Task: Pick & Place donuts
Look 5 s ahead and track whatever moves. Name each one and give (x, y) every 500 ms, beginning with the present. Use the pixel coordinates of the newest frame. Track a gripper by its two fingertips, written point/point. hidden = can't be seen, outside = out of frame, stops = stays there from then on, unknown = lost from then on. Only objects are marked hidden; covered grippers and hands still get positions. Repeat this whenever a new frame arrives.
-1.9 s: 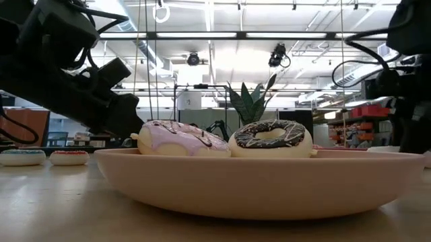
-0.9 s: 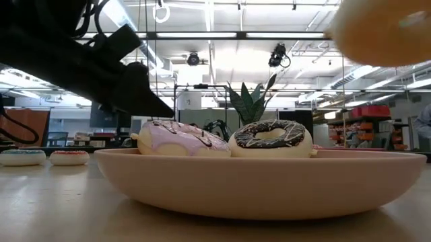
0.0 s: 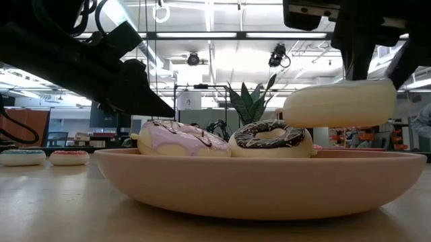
white donut with blue drizzle: (339, 104) (339, 111) (339, 119) (341, 125) (349, 125) (358, 126) (361, 126) (362, 125) (356, 122) (349, 122) (348, 125)
chocolate donut with white drizzle: (271, 141) (271, 141) (271, 141) (272, 141) (278, 141) (283, 141) (285, 140) (285, 140) (275, 130) (269, 127) (270, 134)
lilac donut with dark drizzle: (184, 143) (184, 143) (184, 143) (185, 143) (191, 143) (196, 144) (198, 144) (198, 144) (190, 141) (186, 140) (190, 144)
pale pink plate: (260, 184) (260, 184) (260, 184) (262, 184) (270, 185) (278, 186) (281, 186) (281, 187) (275, 187) (270, 188) (271, 188)
robot's right gripper: (371, 110)/(352, 105) (399, 133)/(349, 120) (417, 98)/(336, 77) outside/(347, 59) (295, 75)/(285, 78) (301, 98)/(300, 98) (273, 90)/(264, 96) (279, 119)/(268, 133) (265, 117)/(265, 117) (259, 100)/(257, 102) (252, 113)/(248, 115)

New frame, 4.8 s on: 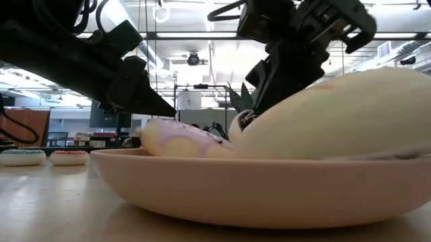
white donut with blue drizzle: (347, 124) (349, 126) (350, 126) (350, 126) (311, 133) (280, 126) (295, 101) (291, 117) (296, 124) (300, 130) (300, 130)
chocolate donut with white drizzle: (271, 133) (268, 135) (267, 136) (267, 136) (257, 137) (246, 138) (246, 137) (247, 138) (249, 137) stops
pale pink plate: (270, 188) (272, 187) (273, 187) (273, 187) (252, 179) (233, 171) (233, 170) (234, 170) (239, 170) (243, 170) (243, 170)
robot's left gripper: (167, 112)/(175, 113) (167, 112)/(175, 113) (167, 112)/(175, 113) (166, 113)/(174, 113) (164, 110)/(171, 107) (164, 109)/(172, 106) (164, 108)/(172, 105) (164, 108)/(172, 106) (165, 108)/(172, 105) (165, 108)/(173, 105) (172, 97)/(180, 94)
robot's right gripper: (258, 113)/(255, 114) (259, 110)/(245, 115) (335, 4)/(282, 34) outside/(377, 29) (390, 93)/(331, 96) (298, 87)/(297, 87) (294, 59)/(294, 59) (287, 99)/(287, 99) (295, 107)/(295, 108) (305, 84)/(303, 87) (328, 113)/(325, 106)

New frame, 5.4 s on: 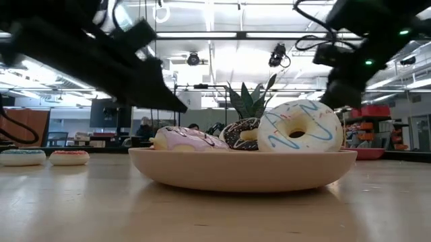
small red-iced donut: (69, 158) (69, 158) (69, 158) (68, 157) (66, 158) (65, 159) (67, 159) (70, 158) (134, 115) (182, 91) (218, 95)
robot's left gripper: (176, 109)/(186, 111) (169, 134)/(178, 138) (110, 143)/(115, 143) (80, 151)/(80, 155) (87, 148)/(88, 146) (74, 149)/(70, 142) (76, 153)/(70, 149) (78, 149)/(77, 148) (135, 106)/(135, 106) (178, 85)/(178, 85) (212, 87)/(212, 87)
robot's right gripper: (315, 113)/(316, 108) (285, 116)/(289, 115) (255, 119)/(260, 118) (256, 120)/(260, 118) (259, 125)/(262, 123) (259, 125)/(261, 124) (259, 125)/(261, 123) (258, 124)/(260, 122) (249, 101)/(245, 102) (232, 86)/(231, 89) (220, 89)/(224, 93)

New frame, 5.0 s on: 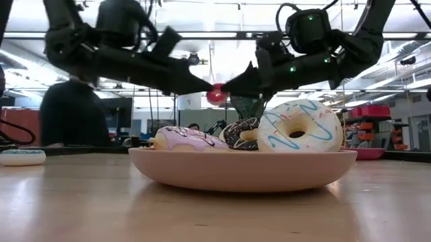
small red-iced donut: (218, 95) (226, 95) (265, 112) hidden hidden hidden hidden hidden hidden hidden hidden
robot's left gripper: (212, 87)/(212, 87) (220, 88)/(220, 88) (196, 117)/(203, 122) (153, 130)/(162, 136) (153, 130)/(162, 136) (153, 130)/(163, 136) (154, 130)/(163, 136) (154, 130)/(163, 135) (154, 130)/(163, 135) (162, 116)/(170, 122) (153, 116)/(160, 117)
robot's right gripper: (220, 89)/(224, 93) (225, 101)/(226, 102) (266, 117)/(266, 117) (324, 138)/(325, 139) (331, 141)/(332, 142) (331, 143)/(332, 144) (331, 146)/(334, 148) (328, 136)/(338, 138) (313, 126)/(319, 128) (269, 120)/(270, 122) (266, 109)/(266, 112)

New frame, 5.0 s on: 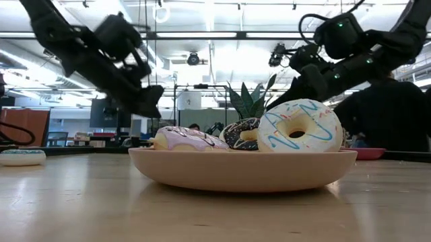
pink donut with white drizzle: hidden hidden hidden hidden hidden hidden hidden (200, 94) (222, 102) (243, 110) (239, 120)
robot's left gripper: (153, 116)/(160, 117) (145, 131)/(159, 129) (158, 141)/(169, 139) (158, 144)/(167, 145) (149, 146)/(159, 147) (152, 147)/(157, 148) (174, 118)/(176, 118) (192, 71)/(192, 70) (219, 61)/(219, 58) (231, 108)/(233, 107) (224, 122)/(227, 121)
robot's right gripper: (266, 109)/(266, 112) (267, 109)/(267, 112) (266, 108)/(266, 110) (266, 108)/(267, 111) (267, 109)/(267, 112) (267, 109)/(267, 112) (267, 109)/(267, 112) (264, 95)/(263, 100) (280, 93)/(274, 100) (324, 103)/(312, 111) (329, 93)/(315, 102)

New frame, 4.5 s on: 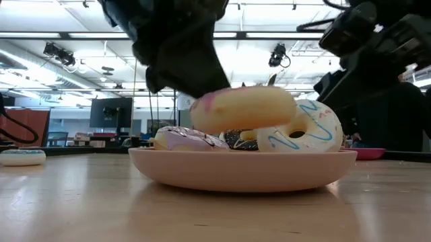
pale pink plate: (243, 170) (240, 169) (236, 169) (234, 168) (235, 168) stops
pink donut with white drizzle: (243, 110) (239, 120) (235, 130) (233, 136) stops
small brown-iced donut: hidden hidden hidden hidden hidden hidden hidden hidden hidden (135, 151) (122, 159)
robot's left gripper: (231, 108)/(233, 107) (224, 122)/(227, 121) (219, 120)/(227, 118) (220, 84)/(235, 76) (134, 42)/(141, 42) (90, 116)/(104, 119) (132, 147)/(151, 151) (159, 156)/(173, 159) (162, 163)/(162, 164) (155, 130)/(155, 130) (124, 129)/(123, 134)
robot's right gripper: (324, 103)/(312, 111) (329, 93)/(315, 102) (329, 93)/(315, 102) (330, 95)/(316, 104) (356, 101)/(337, 110) (395, 145)/(380, 149) (415, 141)/(395, 146) (423, 136)/(400, 142) (417, 135)/(396, 141) (391, 130)/(376, 134) (390, 129)/(375, 133)

